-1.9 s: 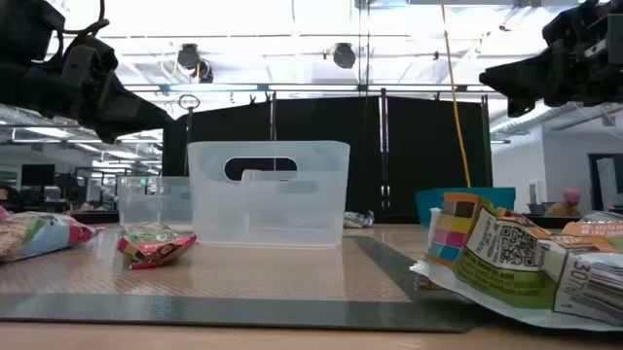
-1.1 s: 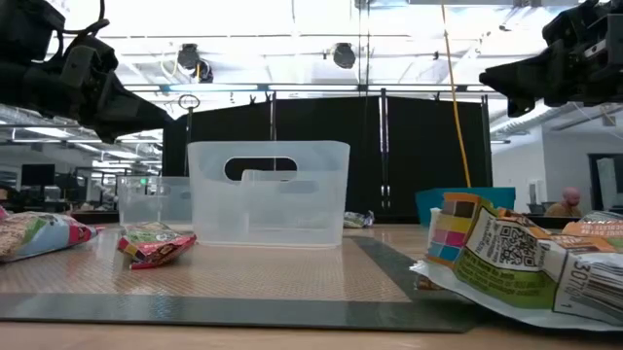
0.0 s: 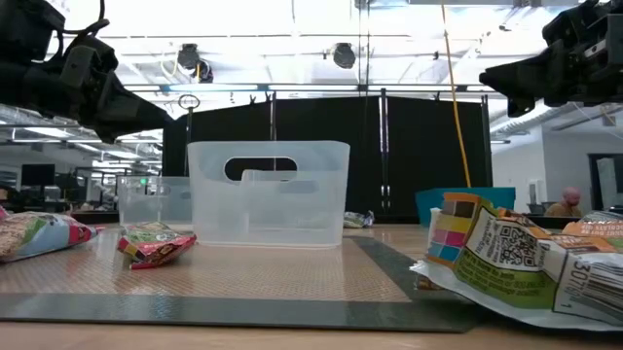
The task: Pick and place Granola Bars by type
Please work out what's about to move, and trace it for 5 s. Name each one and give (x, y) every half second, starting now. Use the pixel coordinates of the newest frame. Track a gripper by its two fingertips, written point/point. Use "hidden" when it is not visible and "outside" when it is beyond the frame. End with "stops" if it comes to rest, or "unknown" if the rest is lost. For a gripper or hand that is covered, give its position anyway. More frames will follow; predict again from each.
robot's right gripper: (486, 104)/(483, 106) (486, 104)/(483, 106) (486, 104)/(483, 106) (486, 104)/(483, 106) (486, 104)/(483, 106) (486, 96)/(483, 99) (486, 85)/(483, 87) (486, 74)/(484, 77) (557, 164)/(557, 165) (613, 215)/(613, 218) (610, 240)/(612, 243)

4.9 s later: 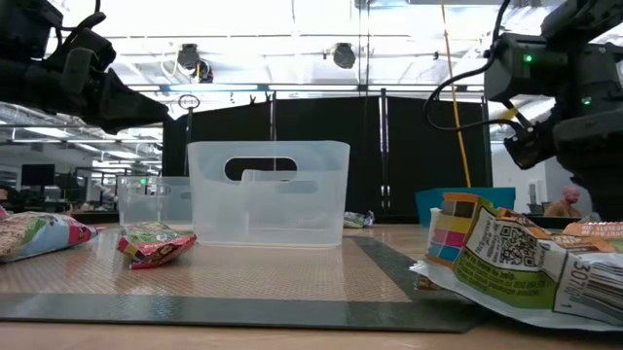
white and brown granola bar: (599, 225) (599, 225) (599, 225) (589, 223) (565, 218) (520, 205) (455, 176) (419, 146) (414, 123) (428, 121) (439, 151)
robot's right gripper: (612, 240)/(614, 243) (579, 236)/(582, 241) (582, 237)/(584, 240) (576, 237)/(576, 238) (553, 233)/(553, 233) (470, 197)/(470, 197) (420, 148)/(420, 148) (397, 113)/(397, 113) (408, 96)/(408, 96) (419, 96)/(419, 96) (420, 139)/(420, 139)

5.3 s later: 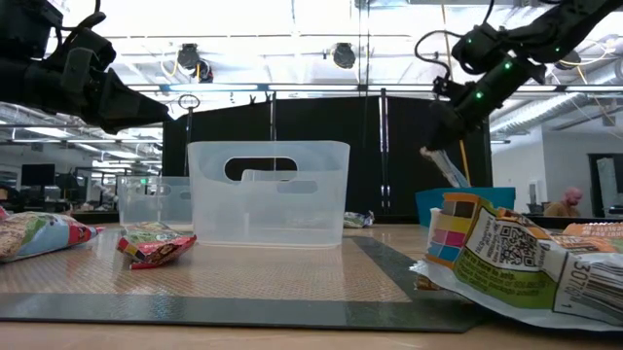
white and brown granola bar: (447, 171) (456, 189) (456, 193) hidden hidden hidden hidden hidden hidden hidden hidden
robot's right gripper: (429, 157)/(429, 157) (439, 175)/(439, 175) (438, 177)/(438, 177) (438, 177)/(439, 177) (442, 177)/(445, 177) (407, 125)/(407, 128) outside/(473, 2) outside outside outside outside

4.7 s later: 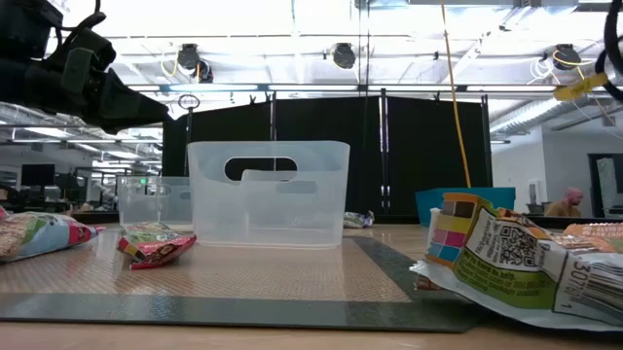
robot's right gripper: outside outside outside outside outside outside (617, 269)/(617, 269) (459, 233)/(459, 233) (423, 161)/(423, 161) (445, 187)/(447, 186) (445, 211)/(447, 209)

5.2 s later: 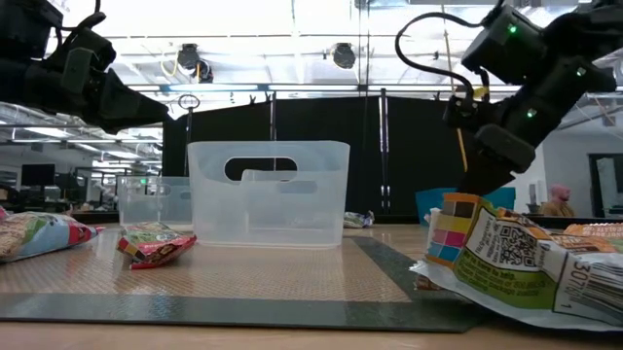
blue and white granola bar: (477, 230) (477, 230) (477, 230) (476, 229) (458, 203) (437, 94) (424, 51) (437, 87) (455, 123) (464, 148) (463, 169)
robot's right gripper: (446, 216)/(447, 214) (453, 229)/(455, 227) (452, 227)/(453, 226) (451, 226)/(451, 226) (433, 201)/(433, 201) (420, 89)/(420, 89) (415, 41)/(415, 41) (437, 95)/(437, 95) (451, 124)/(451, 124) (458, 151)/(458, 151) (455, 172)/(455, 172)

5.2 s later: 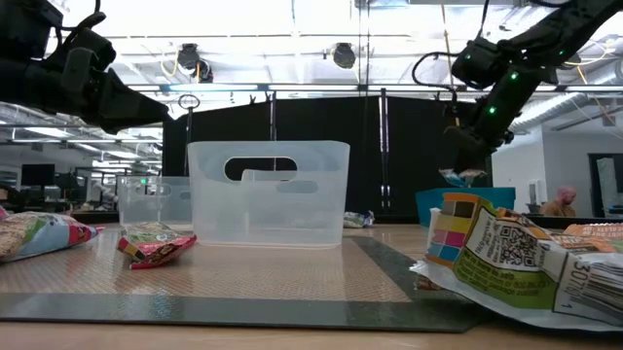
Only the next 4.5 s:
blue and white granola bar: (462, 177) (467, 183) (471, 188) hidden hidden hidden hidden hidden hidden hidden
robot's right gripper: (456, 178)/(456, 178) (475, 193)/(475, 193) (465, 189)/(465, 189) (465, 198)/(465, 198) (466, 200)/(466, 200) (465, 199)/(466, 199) (442, 181)/(445, 181) (444, 121)/(436, 125) (618, 155)/(602, 170) (616, 201)/(602, 223)

